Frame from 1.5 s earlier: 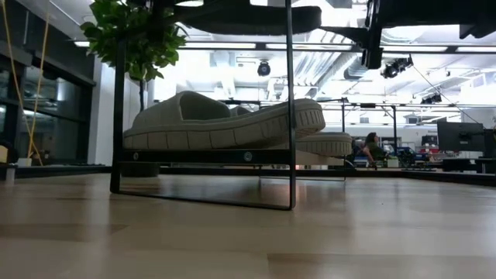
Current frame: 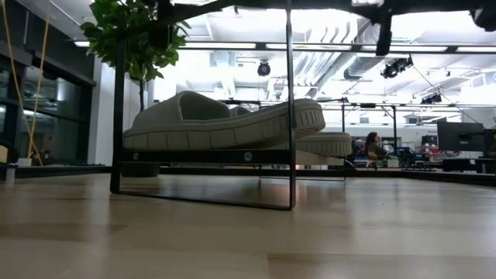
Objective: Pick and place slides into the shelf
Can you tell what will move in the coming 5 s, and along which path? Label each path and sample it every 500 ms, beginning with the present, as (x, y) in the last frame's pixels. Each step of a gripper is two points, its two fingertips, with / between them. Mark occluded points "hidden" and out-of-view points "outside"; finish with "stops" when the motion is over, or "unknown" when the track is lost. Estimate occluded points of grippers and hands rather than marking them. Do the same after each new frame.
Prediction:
black slide sandal: (284, 2) (305, 6) (325, 11) (316, 25) (301, 28) (284, 26) (262, 20) (247, 14) (248, 10) (280, 5) hidden
robot's right gripper: (334, 0)/(334, 4) outside outside outside outside outside outside outside outside outside outside

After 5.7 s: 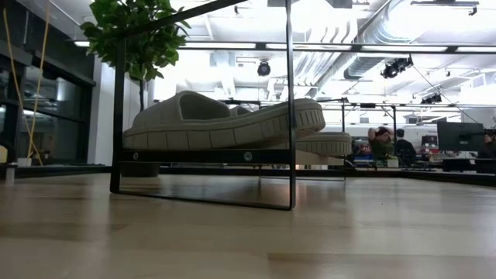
black slide sandal: hidden hidden hidden hidden hidden (314, 47) (310, 68) (302, 97) (295, 115) (296, 125) (298, 129)
robot's right gripper: outside outside outside outside outside (371, 26)/(371, 28) (355, 71)/(356, 72) (340, 94)/(341, 96) (327, 112)/(327, 113) (328, 124)/(329, 126) (331, 131)/(332, 132)

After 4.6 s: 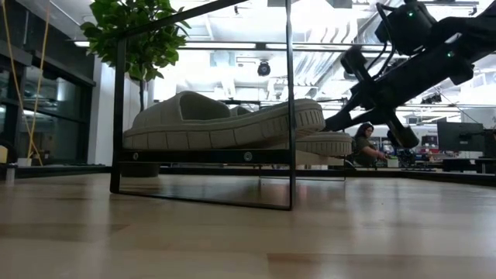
black slide sandal: (296, 127) (298, 129) (301, 132) (303, 135) stops
robot's right gripper: (328, 126)/(329, 127) (332, 131)/(332, 132) (331, 130)/(336, 137) (330, 131)/(341, 145) (336, 140)/(348, 154) (337, 131)/(350, 143) (342, 121)/(355, 131) (336, 8)/(342, 24) outside outside outside

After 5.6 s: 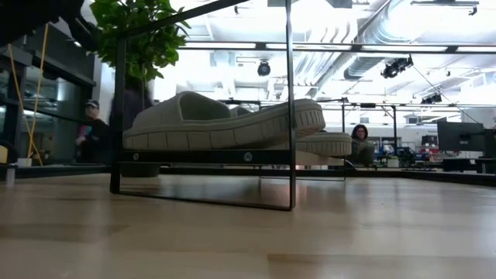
robot's left gripper: outside (108, 29)/(108, 29) (102, 32)/(101, 32) stops
robot's right gripper: outside outside outside outside outside outside outside outside (378, 36)/(378, 36) (381, 49)/(381, 49) (385, 66)/(385, 66)

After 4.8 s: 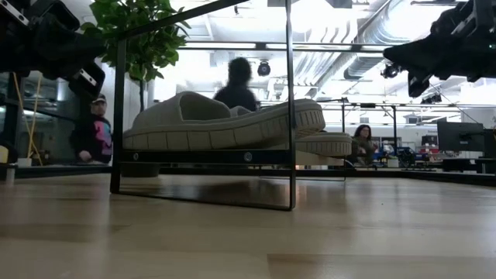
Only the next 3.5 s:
robot's right gripper: (383, 54)/(383, 54) (386, 72)/(386, 72) stops

